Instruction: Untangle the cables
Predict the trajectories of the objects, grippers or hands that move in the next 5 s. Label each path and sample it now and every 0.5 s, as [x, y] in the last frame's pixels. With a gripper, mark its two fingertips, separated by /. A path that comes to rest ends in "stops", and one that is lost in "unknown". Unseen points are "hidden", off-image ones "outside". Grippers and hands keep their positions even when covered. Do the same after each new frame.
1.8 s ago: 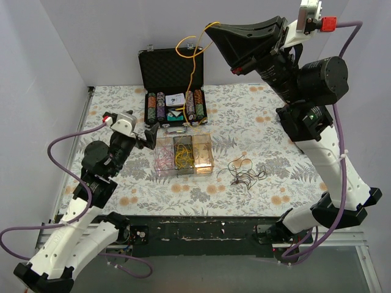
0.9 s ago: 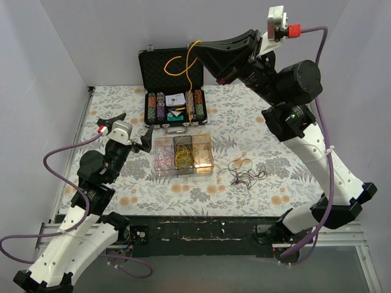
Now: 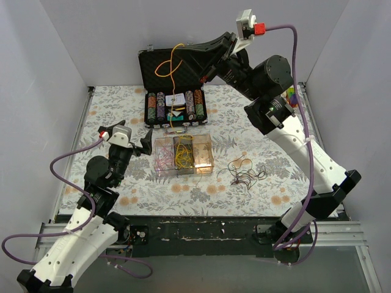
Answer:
yellow cable: [173, 90] [173, 82] [174, 88] [176, 95] [173, 91] [174, 113] [183, 130] [188, 134] [189, 138] [190, 148] [195, 145]
robot's left gripper: [125, 120]/[152, 128] [125, 120]/[152, 128] [125, 121]/[152, 129] [125, 121]/[152, 129] [125, 120]/[152, 128] [125, 121]/[152, 129] [125, 121]/[152, 129] [127, 121]/[153, 129] [133, 122]/[157, 130] [140, 123]/[163, 134] [169, 139]/[183, 153]
robot's right gripper: [176, 47]/[176, 47] [178, 48]/[178, 48] [180, 46]/[180, 46] [180, 46]/[180, 46] [179, 50]/[179, 50] [179, 79]/[179, 79] [193, 111]/[193, 111] [213, 103]/[213, 103] [211, 110]/[211, 110] [217, 121]/[217, 121] [229, 127]/[229, 127]

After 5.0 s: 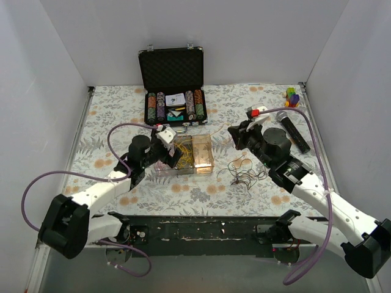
yellow cable: [195, 145] [195, 145] [197, 145] [190, 149] [185, 153] [183, 155] stops
robot's left gripper: [169, 139]/[183, 153] [184, 137]/[186, 139] [186, 156]/[188, 158] [176, 150]/[179, 154] [169, 142]/[184, 156] [159, 126]/[178, 138] [147, 116]/[168, 124] [139, 111]/[161, 119] [137, 110]/[160, 119] [142, 113]/[164, 126] [152, 120]/[170, 136]
robot's right gripper: [229, 127]/[229, 127] [233, 130]/[233, 130] [220, 120]/[220, 120] [202, 126]/[202, 126] [190, 135]/[190, 135] [183, 145]/[183, 145] [180, 149]/[180, 149] [182, 151]/[184, 150] [175, 137]/[186, 132] [221, 141]/[238, 139] [230, 170]/[242, 169]

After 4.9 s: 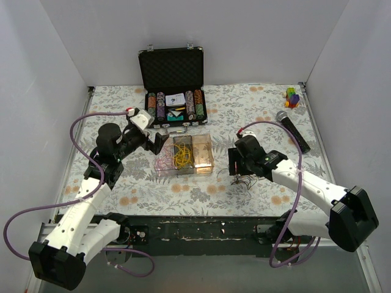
thin brown cable: [241, 172] [241, 172] [240, 171] [238, 170] [238, 170] [238, 170] [238, 170] [238, 169] [237, 161] [227, 161] [227, 161]
thin black cable: [247, 176] [247, 176] [247, 174] [246, 174] [246, 174] [246, 174] [246, 174] [246, 174] [247, 171] [234, 169] [233, 169]
robot's left gripper: [150, 119]/[169, 135] [152, 121]/[170, 138] [157, 125]/[173, 143] [184, 143]/[193, 166] [204, 156]/[211, 178] [205, 153]/[212, 176] [202, 153]/[209, 176] [199, 154]/[207, 177] [198, 148]/[208, 171] [211, 140]/[222, 160] [221, 137]/[228, 155]
robot's right gripper: [230, 170]/[245, 169] [231, 170]/[234, 170] [229, 149]/[229, 149] [231, 123]/[236, 122] [243, 161]/[255, 162] [241, 156]/[252, 157] [239, 154]/[243, 154] [241, 151]/[241, 151] [234, 134]/[234, 134] [231, 131]/[231, 131] [229, 130]/[229, 130]

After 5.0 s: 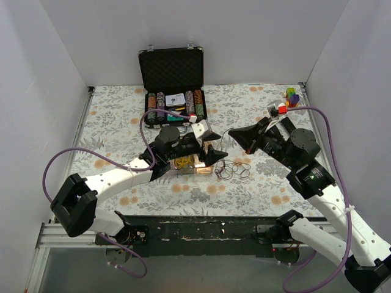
thin brown cable: [227, 161] [221, 152] [218, 145] [218, 141] [218, 119] [208, 91] [185, 88] [175, 100] [183, 123] [194, 128] [196, 126]
thin black cable: [233, 169] [224, 165] [217, 163] [217, 168] [218, 170] [227, 174] [238, 178] [243, 178] [239, 178] [234, 183] [234, 183]
robot's left gripper: [221, 138]/[228, 153] [222, 130]/[223, 131] [222, 127]/[223, 128] [227, 107]/[228, 108] [218, 55]/[219, 57] [192, 1]/[194, 3] outside outside [119, 7]/[124, 10] [192, 43]/[195, 45] [184, 28]/[186, 30]
robot's right gripper: [230, 130]/[230, 130] [225, 143]/[238, 136] [219, 155]/[232, 148] [212, 157]/[220, 153] [221, 171]/[227, 169] [231, 176]/[234, 176] [240, 180]/[242, 180] [245, 180]/[252, 183] [238, 172]/[252, 174] [214, 168]/[225, 159] [195, 163]/[204, 152]

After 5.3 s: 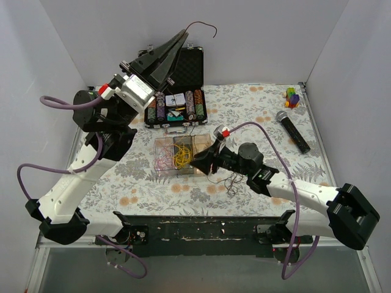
thin brown cable: [197, 125] [202, 135] [210, 151] [215, 160] [214, 163] [213, 166] [211, 164] [208, 154] [205, 137] [205, 117] [203, 103]
thin black cable: [233, 183] [233, 182] [233, 182] [233, 182] [230, 179] [226, 177] [220, 176] [208, 177] [206, 188] [208, 197] [208, 197]
robot's left gripper: [185, 30]/[188, 32] [178, 41]/[181, 44] [192, 115]/[195, 119] [203, 144]/[206, 152] [205, 137]/[214, 158] [214, 137]/[217, 144] [216, 125]/[216, 127] [222, 112]/[223, 113] [223, 85]/[224, 87] [211, 54]/[212, 56] [203, 21]/[205, 23]
robot's right gripper: [190, 161]/[194, 155] [198, 150]/[198, 150] [207, 134]/[207, 134] [207, 135]/[207, 135] [203, 136]/[203, 136] [203, 135]/[203, 135] [211, 147]/[223, 137] [208, 166]/[220, 155] [206, 159]/[212, 154] [213, 160]/[222, 156] [220, 156]/[229, 153]

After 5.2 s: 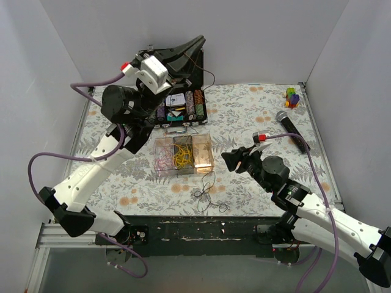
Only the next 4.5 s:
thin brown cable: [198, 101] [200, 113] [208, 104] [205, 115] [205, 111] [209, 108] [208, 112] [205, 110] [202, 115] [198, 129]
robot's left gripper: [203, 36]/[205, 37] [204, 48]/[205, 49] [199, 25]/[201, 26] [203, 34]/[205, 35] [205, 33]/[207, 34] [202, 25]/[203, 26] [203, 29]/[205, 30] [199, 27]/[201, 28] [190, 27]/[192, 28] [192, 51]/[193, 52]

